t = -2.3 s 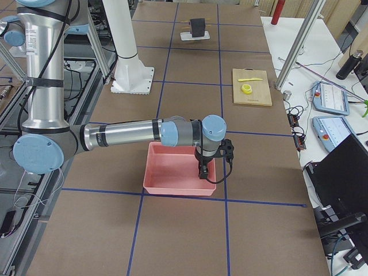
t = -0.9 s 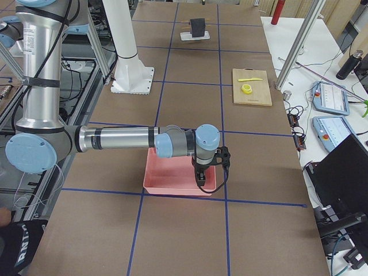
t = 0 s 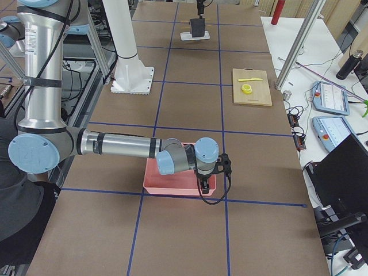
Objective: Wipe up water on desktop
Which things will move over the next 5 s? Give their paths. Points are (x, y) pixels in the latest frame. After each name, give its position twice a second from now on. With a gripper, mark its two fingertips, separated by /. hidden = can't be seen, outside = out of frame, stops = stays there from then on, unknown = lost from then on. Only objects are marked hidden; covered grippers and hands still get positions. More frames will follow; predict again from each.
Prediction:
dark grey cloth: (197, 27) (197, 27) (198, 27) (201, 28) (203, 29) (208, 46) (212, 57) (213, 59) (213, 61) (210, 63) (205, 63)
robot's left gripper: (198, 17)/(200, 20) (197, 20)/(199, 23) (198, 21)/(198, 22) (196, 21)/(197, 21) (206, 23)/(206, 23) (210, 39)/(210, 39) (214, 50)/(214, 50) (217, 53)/(217, 53) (216, 54)/(217, 54) (211, 55)/(211, 55) (205, 56)/(206, 57)
robot's right gripper: (200, 170)/(204, 189) (200, 172)/(204, 190) (200, 172)/(204, 191) (202, 170)/(206, 188) (210, 155)/(217, 172) (216, 125)/(224, 139) (214, 92)/(222, 104) (204, 69)/(213, 79) (192, 60)/(201, 68) stops

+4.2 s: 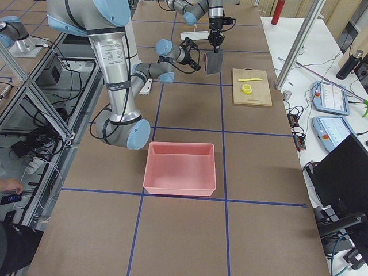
dark grey cloth: (213, 62) (208, 63) (204, 63) (200, 63) (199, 66) (195, 78) (191, 90) (180, 114) (177, 110) (177, 110) (176, 115)
robot's left gripper: (216, 54)/(216, 54) (208, 56)/(209, 56) (204, 56)/(204, 57) (202, 56)/(202, 56) (202, 56)/(203, 56) (208, 45)/(214, 44) (214, 30)/(220, 30) (217, 15)/(219, 19) (217, 8)/(218, 13) stops
robot's right gripper: (191, 59)/(200, 68) (191, 59)/(200, 67) (193, 58)/(202, 67) (196, 60)/(201, 65) (198, 62)/(198, 62) (197, 68)/(197, 68) (191, 87)/(191, 88) (181, 116)/(181, 116) (178, 111)/(178, 111) (176, 88)/(176, 88) (179, 103)/(179, 103)

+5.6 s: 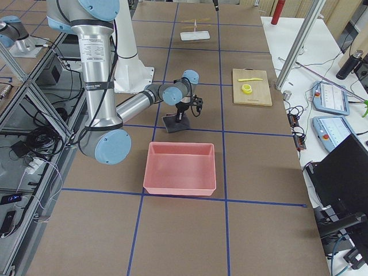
dark grey cloth: (176, 122) (177, 103) (179, 83) (177, 102) (175, 122) (169, 145) (167, 163) (167, 175) stops
robot's left gripper: (216, 8)/(217, 12) (215, 6)/(215, 11) (212, 3)/(211, 8) (210, 4)/(209, 8) (210, 2)/(209, 7) (210, 2)/(209, 7) (210, 2)/(209, 6) (208, 3)/(208, 7) (207, 5)/(206, 9) (206, 2)/(205, 7) outside/(204, 4)
robot's right gripper: (177, 121)/(177, 121) (176, 95)/(176, 96) (179, 82)/(179, 83) (175, 105)/(175, 105) (178, 117)/(178, 118) (174, 138)/(174, 139) (167, 162)/(167, 164) (175, 156)/(176, 171) (204, 154)/(205, 171) (211, 162)/(212, 180) (209, 168)/(209, 186)

